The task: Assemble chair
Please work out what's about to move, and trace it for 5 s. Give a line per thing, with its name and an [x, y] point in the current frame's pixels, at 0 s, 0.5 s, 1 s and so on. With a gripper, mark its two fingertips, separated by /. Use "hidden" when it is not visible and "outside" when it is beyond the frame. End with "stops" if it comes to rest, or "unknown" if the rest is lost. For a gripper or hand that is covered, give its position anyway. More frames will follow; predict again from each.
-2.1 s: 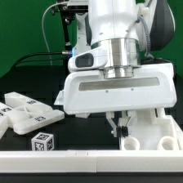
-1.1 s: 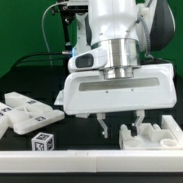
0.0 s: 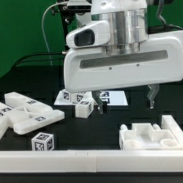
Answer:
white chair leg with markers: [85, 108] [85, 108] [85, 108] [85, 108] [85, 108] [85, 108] [85, 108] [85, 108] [86, 106] [92, 97] [102, 88]
gripper: [107, 112]/[144, 108] [92, 110]/[127, 106] [89, 109]/[123, 106] [72, 98]/[102, 96] [71, 98]/[100, 96] [65, 99]/[92, 99] [66, 102]/[91, 104] [70, 105]/[95, 108] [77, 106]/[88, 107] [86, 95]/[97, 95] [90, 86]/[103, 85]

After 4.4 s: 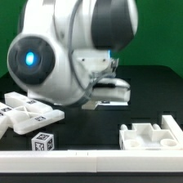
white chair leg with markers: [91, 99] [96, 87] [124, 88] [144, 96] [162, 104] [174, 113] [172, 118] [172, 120] [170, 123] [170, 123] [170, 124]
gripper: [83, 99]/[94, 99] [90, 87]/[103, 86] [112, 82]/[126, 80] [118, 82]/[134, 80] [152, 92]/[168, 91] [165, 101]/[180, 99] [164, 105]/[179, 104] [163, 109]/[179, 107] [161, 112]/[176, 110] [161, 115]/[176, 114] [159, 116]/[181, 113]

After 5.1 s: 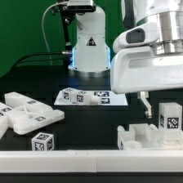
white chair leg with markers: [170, 124] [171, 124] [173, 125] [171, 127] [172, 127] [172, 127] [172, 127] [172, 127] [172, 128] stops
gripper: [159, 116]/outside [158, 118]/outside [166, 117]/outside [164, 119]/[180, 121] [171, 118]/[181, 122] [158, 118]/outside [157, 119]/outside [165, 118]/outside [168, 116]/outside [170, 116]/outside [159, 118]/outside

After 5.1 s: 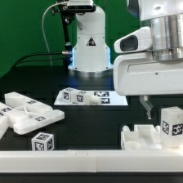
gripper: [158, 118]/outside [155, 122]/outside [165, 120]/[181, 119] [164, 118]/[178, 121] [163, 117]/[178, 121] [152, 118]/outside [156, 120]/outside [166, 118]/outside [172, 117]/outside [174, 117]/outside [160, 115]/outside

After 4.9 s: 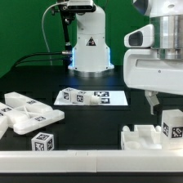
white chair leg with markers: [173, 131] [173, 131] [171, 130] [171, 131] [171, 131] [172, 132] [173, 132] [172, 132] [171, 131] [170, 131] [169, 131]
gripper: [161, 115]/outside [152, 120]/outside [163, 120]/[181, 121] [162, 119]/[177, 122] [162, 118]/[169, 123] [161, 116]/[178, 125] [154, 117]/outside [152, 120]/outside [163, 120]/[180, 122] [165, 117]/[176, 121] [169, 116]/[174, 121]

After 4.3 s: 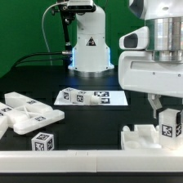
gripper: [164, 119]/[179, 122] [167, 115]/[175, 121] [169, 118]/[170, 124] [169, 116]/[169, 126] [166, 99]/[168, 109] [154, 97]/[155, 106] [146, 93]/[144, 102] [131, 86]/[129, 95] [127, 88]/[125, 97] [107, 85]/[103, 93] [99, 87]/[92, 95]

